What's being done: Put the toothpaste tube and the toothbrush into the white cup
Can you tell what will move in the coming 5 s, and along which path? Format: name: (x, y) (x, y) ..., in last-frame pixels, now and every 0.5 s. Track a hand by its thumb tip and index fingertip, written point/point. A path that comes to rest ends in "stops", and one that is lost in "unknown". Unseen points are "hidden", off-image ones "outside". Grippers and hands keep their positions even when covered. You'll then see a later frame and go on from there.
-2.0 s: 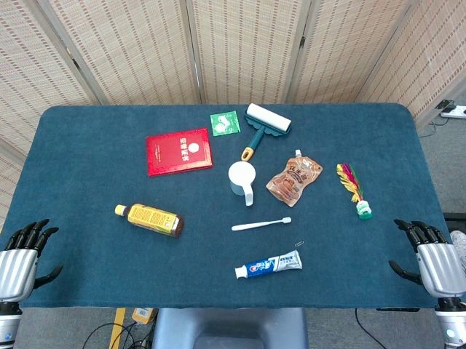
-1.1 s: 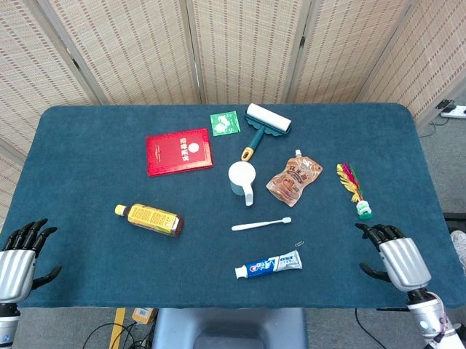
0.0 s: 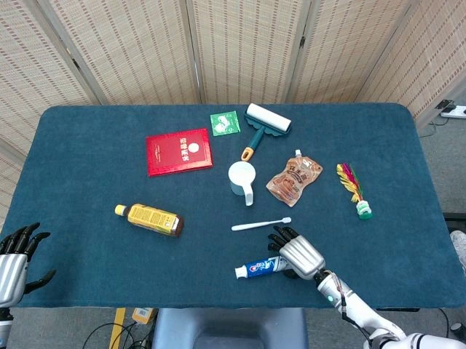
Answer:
blue and white toothpaste tube: (270, 265) (272, 264) (298, 245) (349, 226) (337, 224) (293, 224) (285, 225) (281, 226) (280, 225) (280, 214) (260, 174)
white toothbrush: (261, 224) (261, 224) (261, 224) (261, 224) (261, 224) (261, 224) (252, 208) (249, 201) stops
left robot hand: (55, 271)/(49, 234) (54, 272)/(49, 236) (56, 271)/(51, 235) (63, 271)/(58, 235) (63, 273)/(59, 236) (60, 275)/(55, 238) stops
right robot hand: (284, 272)/(269, 247) (286, 267)/(278, 249) (313, 250)/(308, 235) (360, 235)/(353, 218) (342, 230)/(334, 216) (304, 223)/(285, 191) (299, 230)/(284, 204) (291, 232)/(280, 213) (286, 231)/(278, 216) (282, 221)/(280, 207) (262, 185)/(265, 172)

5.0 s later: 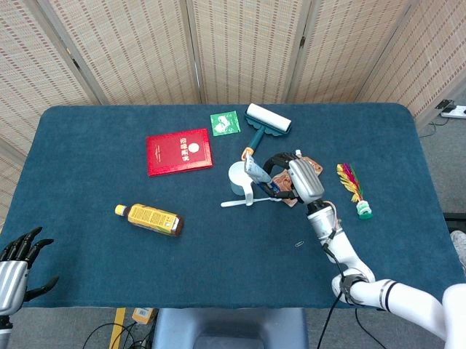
blue and white toothpaste tube: (260, 174) (241, 154) (231, 156) (231, 162) (234, 167) stops
right robot hand: (262, 185)/(265, 172) (243, 166)/(247, 152) (233, 167)/(237, 154) (232, 169)/(234, 156) (236, 175)/(239, 160) (245, 177)/(245, 143) (281, 177)/(278, 153) (286, 202)/(277, 187) (278, 208)/(268, 195) (271, 207)/(261, 195) (270, 208)/(260, 196)

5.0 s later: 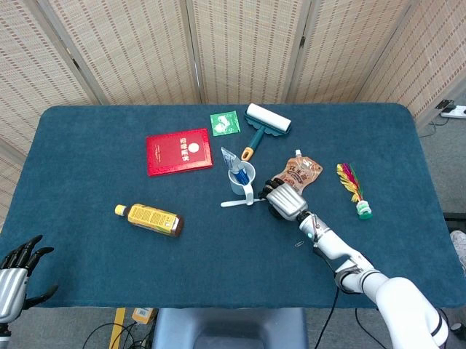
white toothbrush: (249, 201) (250, 206) (250, 211) (251, 211) (252, 212) (253, 213) (253, 214) (253, 217) (253, 217) (253, 217) (257, 213)
right robot hand: (270, 208)/(260, 196) (276, 225)/(265, 217) (272, 234)/(260, 225) (270, 234)/(258, 225) (285, 238)/(273, 227) (292, 238)/(280, 228) (276, 238)/(264, 230) (260, 249)/(246, 240) (248, 229)/(236, 222) (253, 230)/(241, 222) (262, 228)/(251, 220)

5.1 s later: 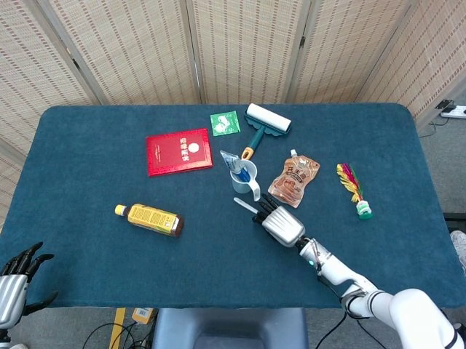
white toothbrush: (258, 212) (261, 212) (261, 212) (260, 212) (261, 219) (266, 236) (266, 237) (266, 238) (266, 237) (272, 237) (280, 239)
right robot hand: (264, 227)/(253, 220) (288, 220)/(279, 212) (273, 218)/(263, 210) (264, 218)/(254, 210) (263, 225)/(253, 218) (270, 244)/(258, 236) (261, 246)/(249, 237) (261, 239)/(248, 230) (258, 240)/(246, 232) (273, 239)/(261, 229) (286, 240)/(275, 229)

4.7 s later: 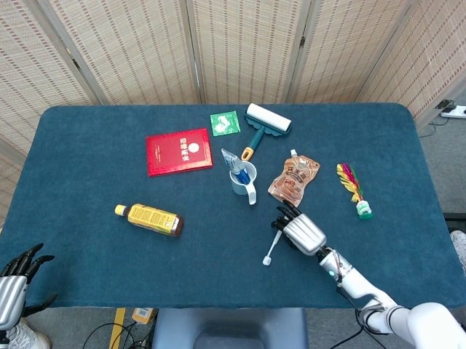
white toothbrush: (277, 238) (282, 240) (284, 241) (284, 241) (284, 241) (285, 239) (287, 214) (276, 180) (250, 169) (242, 172) (234, 176)
right robot hand: (285, 237)/(272, 225) (287, 242)/(276, 232) (285, 244)/(275, 234) (282, 244)/(273, 235) (282, 245)/(273, 237) (283, 244)/(274, 235) (285, 220)/(279, 209) (271, 186)/(271, 176) (250, 174)/(252, 164) (246, 174)/(248, 160) (253, 177)/(256, 156)

